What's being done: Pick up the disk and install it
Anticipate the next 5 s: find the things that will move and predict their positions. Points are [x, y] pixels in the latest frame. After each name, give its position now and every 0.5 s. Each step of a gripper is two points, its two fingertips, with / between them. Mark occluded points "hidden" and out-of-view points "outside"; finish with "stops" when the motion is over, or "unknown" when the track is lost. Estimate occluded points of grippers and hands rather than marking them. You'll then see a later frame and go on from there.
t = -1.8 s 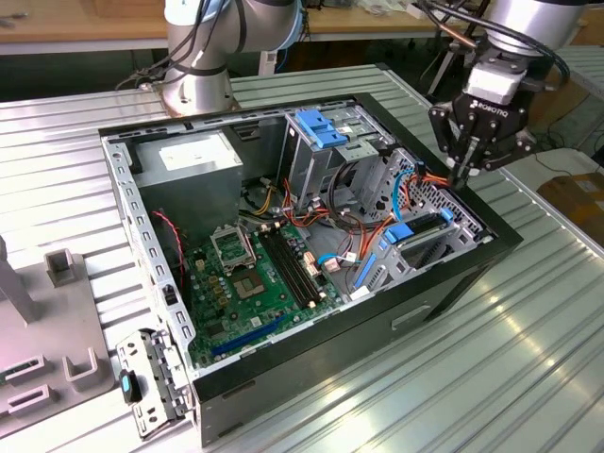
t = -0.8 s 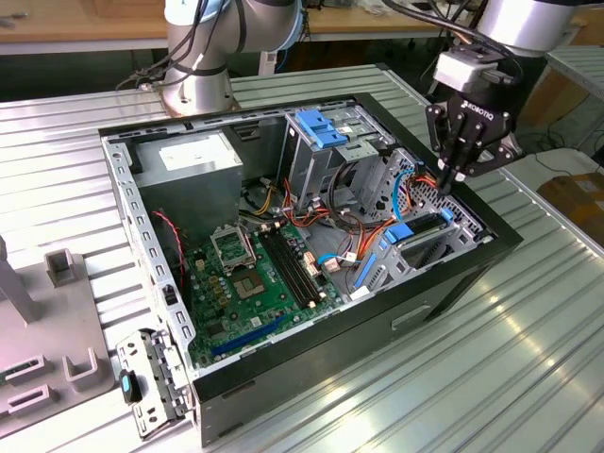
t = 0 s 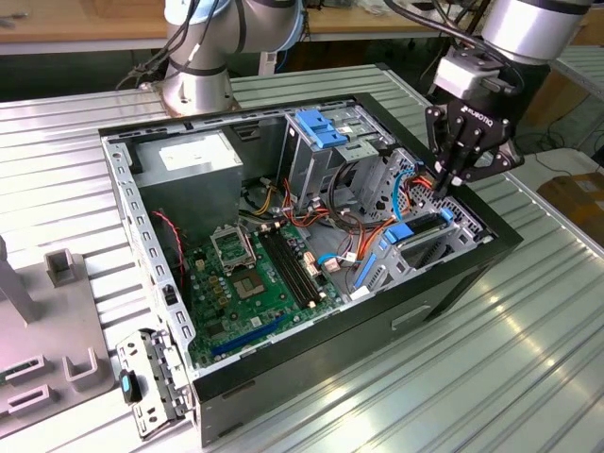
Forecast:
gripper: [441, 188]/[445, 191] [438, 189]/[442, 192] [437, 192]/[441, 195] [438, 195]/[442, 198] [438, 196]/[441, 199] [437, 196]/[441, 199] [437, 196]/[441, 200] [436, 198]/[439, 202] [435, 201]/[439, 205] stops

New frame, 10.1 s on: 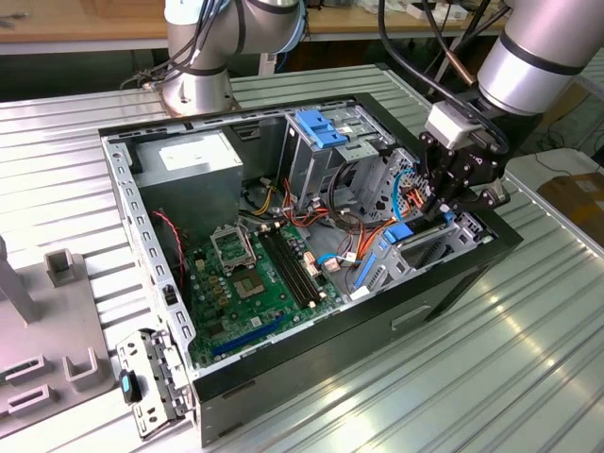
gripper: [430, 208]/[433, 212] [429, 208]/[433, 213] [431, 202]/[438, 209] [435, 205]/[435, 205] [435, 205]/[435, 205] [435, 205]/[435, 205] [435, 205]/[435, 205] [440, 195]/[441, 195] [448, 186]/[448, 187] [439, 177]/[440, 177] [436, 168]/[437, 168]

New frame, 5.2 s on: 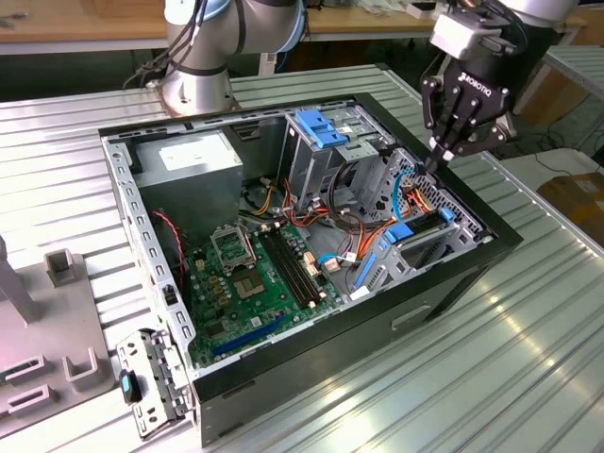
gripper: [434, 166]/[435, 166] [425, 156]/[426, 156] [416, 151]/[430, 162] [412, 156]/[426, 167] [414, 166]/[417, 169] [415, 169]/[415, 169] [414, 169]/[421, 174] [419, 174]/[426, 179] [420, 181]/[424, 183] [428, 190]/[431, 193] [429, 193]/[433, 196]

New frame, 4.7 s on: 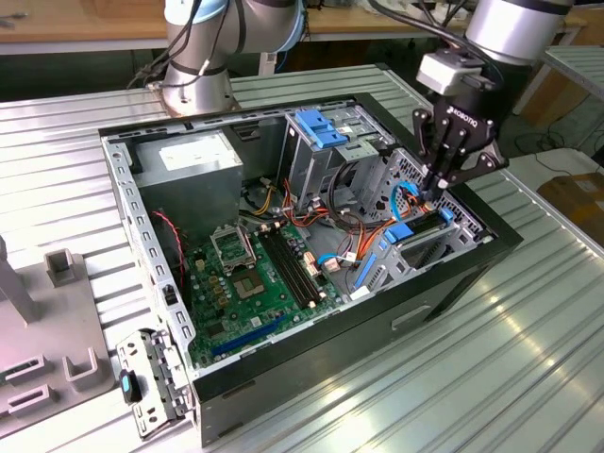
gripper: [429, 192]/[432, 194] [430, 195]/[434, 197] [433, 199]/[436, 202] [436, 203]/[439, 206] [434, 203]/[437, 206] [432, 205]/[436, 208] stops

